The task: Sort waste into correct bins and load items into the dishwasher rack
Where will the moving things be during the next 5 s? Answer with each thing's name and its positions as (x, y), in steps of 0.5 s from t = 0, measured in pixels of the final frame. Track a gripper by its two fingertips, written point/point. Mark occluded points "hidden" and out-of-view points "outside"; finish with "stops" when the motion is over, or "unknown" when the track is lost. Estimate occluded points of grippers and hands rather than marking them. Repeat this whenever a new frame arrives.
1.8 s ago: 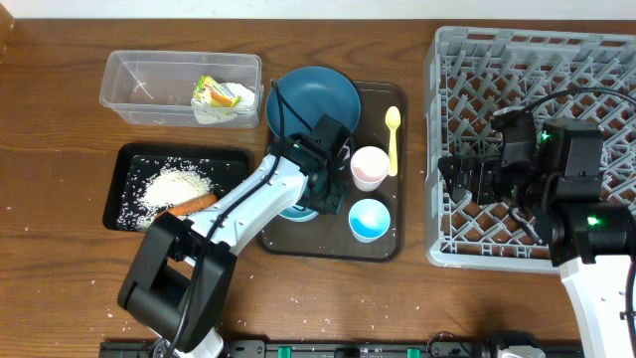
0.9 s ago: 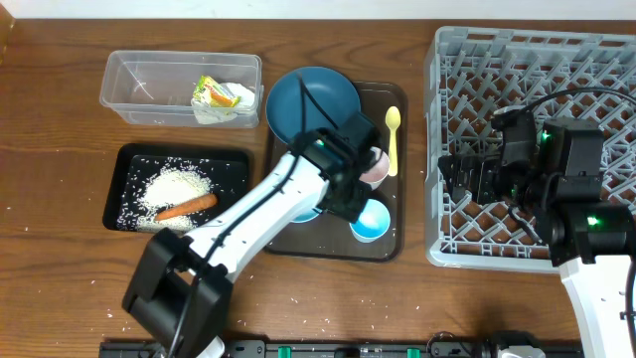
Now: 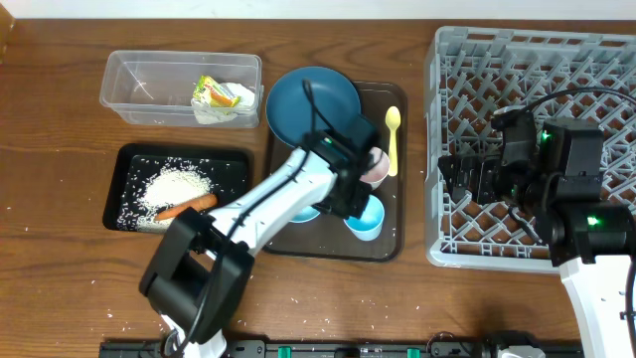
light blue cup: (364, 217) (356, 146) (352, 124) (353, 124) (348, 120) (394, 104) (456, 121) (507, 145) (523, 180) (521, 203) (528, 202)
robot's left gripper: (347, 210)/(348, 210) (338, 146)/(339, 146) (338, 127)/(338, 127) (343, 131)/(343, 131) (343, 132)/(345, 130) (343, 133)/(346, 129) (335, 133)/(343, 129) (286, 152)/(303, 147) (274, 152)/(292, 148) stops
robot's right gripper: (440, 161)/(488, 156) (421, 143)/(463, 130) (380, 142)/(404, 118) (358, 143)/(373, 120) (360, 139)/(370, 122) (404, 119)/(415, 107) (462, 130)/(478, 133) (516, 136)/(544, 145) (520, 179)/(549, 190) (512, 191)/(539, 202) (518, 191)/(546, 203)

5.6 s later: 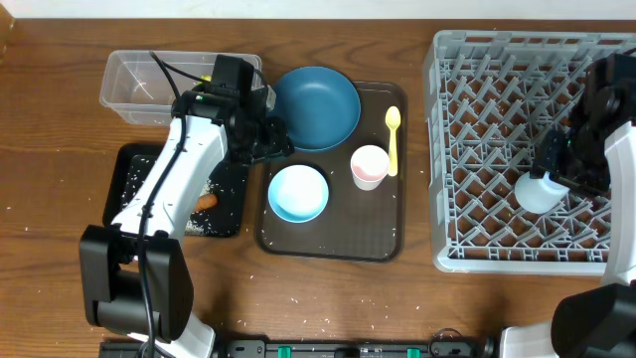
light blue cup: (542, 191) (530, 204) stops
pink cup: (370, 167) (370, 167) (370, 167) (370, 167) (367, 167) (364, 167) (352, 127) (351, 114) (326, 97) (325, 92) (324, 87)
robot's left gripper: (273, 152)/(292, 149) (273, 153)/(292, 149) (273, 153)/(292, 149) (314, 140)/(340, 143) (333, 157)/(357, 162) (345, 160)/(346, 160) (330, 127)/(331, 127) (333, 115)/(333, 115) (308, 104)/(309, 103) stops
robot's right gripper: (536, 177)/(566, 189) (526, 190)/(554, 201) (515, 186)/(560, 206) (506, 149)/(551, 168) (491, 150)/(537, 165) (491, 150)/(537, 165) (431, 113)/(465, 116) (350, 113)/(371, 95) (346, 108)/(366, 85) (332, 112)/(345, 92) (335, 102)/(347, 77)

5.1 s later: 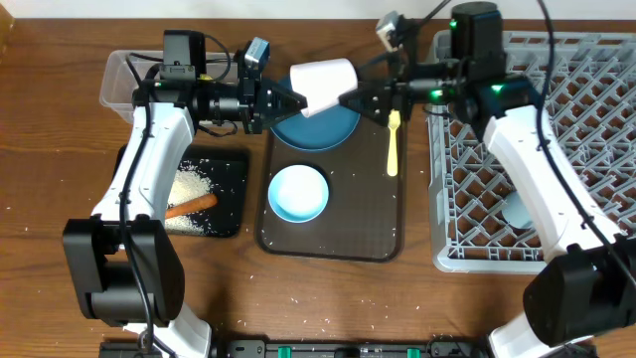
pink cup: (324, 86) (325, 87) (332, 88) (335, 92) (337, 96) (340, 100) (398, 86) (468, 104) (556, 164) (608, 197) (606, 201)
robot's left gripper: (308, 103)/(308, 103) (309, 104)/(309, 103) (316, 108)/(316, 107) (322, 112)/(322, 111) (322, 112)/(322, 111) (322, 115)/(323, 110) (321, 116)/(323, 108) (276, 128)/(288, 122) (260, 133)/(274, 129) stops
robot's right gripper: (343, 99)/(355, 73) (348, 105)/(353, 72) (344, 110)/(344, 71) (351, 113)/(343, 80) (349, 118)/(340, 82) (347, 114)/(339, 86) (414, 75)/(418, 58) (463, 98)/(489, 99) (561, 159)/(593, 175) (609, 190)/(634, 215) (605, 185)/(629, 209)

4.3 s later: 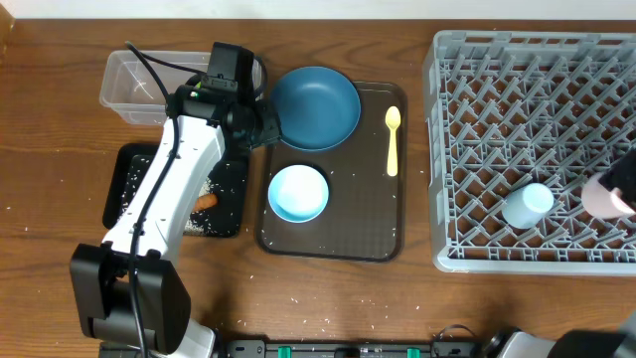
pink cup: (608, 196) (607, 199) (601, 206) (601, 207) (600, 208) (591, 206) (581, 205) (577, 205) (577, 206) hidden (577, 207)
robot's left gripper: (260, 134)/(275, 130) (259, 134)/(274, 130) (258, 134)/(273, 130) (258, 134)/(273, 130) (258, 135)/(273, 131) (258, 135)/(273, 131) (258, 135)/(273, 131) (258, 135)/(273, 131) (255, 145)/(271, 142) (204, 144)/(226, 138) (158, 155)/(180, 145)
robot's right gripper: (607, 180)/(634, 205) (608, 182)/(633, 206) (601, 189)/(625, 213) (600, 190)/(623, 214) (595, 196)/(617, 219) (587, 194)/(609, 217) (582, 189)/(616, 223) (584, 179)/(614, 211) (526, 108)/(569, 127) (376, 100)/(404, 100) (322, 155)/(342, 154)

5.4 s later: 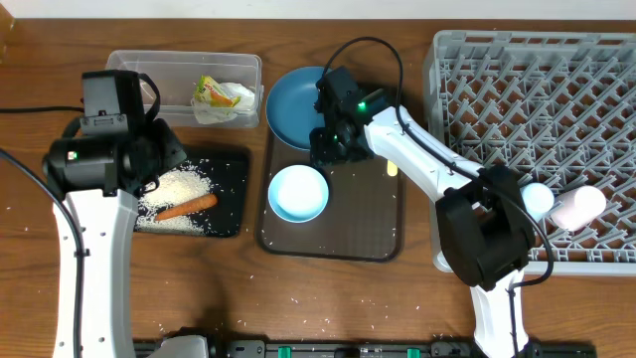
dark blue plate: (313, 108) (313, 108) (313, 108) (317, 117) (357, 85) (542, 25) (614, 75) hidden (618, 99) (609, 96) (561, 87)
robot's left gripper: (146, 161)/(168, 149) (153, 165)/(175, 154) (161, 169)/(182, 159) (161, 170)/(183, 159) (152, 175)/(194, 154) stops
robot's right gripper: (312, 157)/(333, 155) (345, 121)/(366, 124) (352, 123)/(364, 126) (359, 122)/(359, 122) (420, 82)/(420, 82) (579, 46)/(579, 46) outside outside outside outside (551, 58)/(569, 48)

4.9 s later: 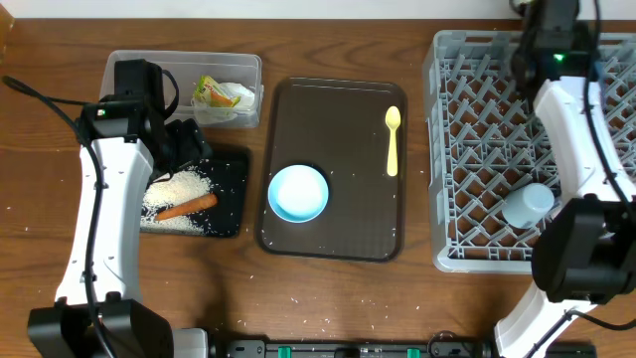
dark blue plate: (570, 85) (523, 97) stops
light blue bowl: (298, 193) (298, 193) (298, 193) (298, 193) (299, 192) (301, 190) (302, 188) (379, 172) (481, 152) hidden (518, 139)
robot's right gripper: (569, 54)/(586, 46) (489, 76)/(539, 49) (446, 73)/(498, 56) (339, 111)/(365, 104) (305, 169)/(326, 162) (312, 175)/(331, 168) (326, 178)/(326, 178) (381, 140)/(381, 140) (551, 164)/(551, 164) (571, 137)/(571, 137) (524, 134)/(524, 134)

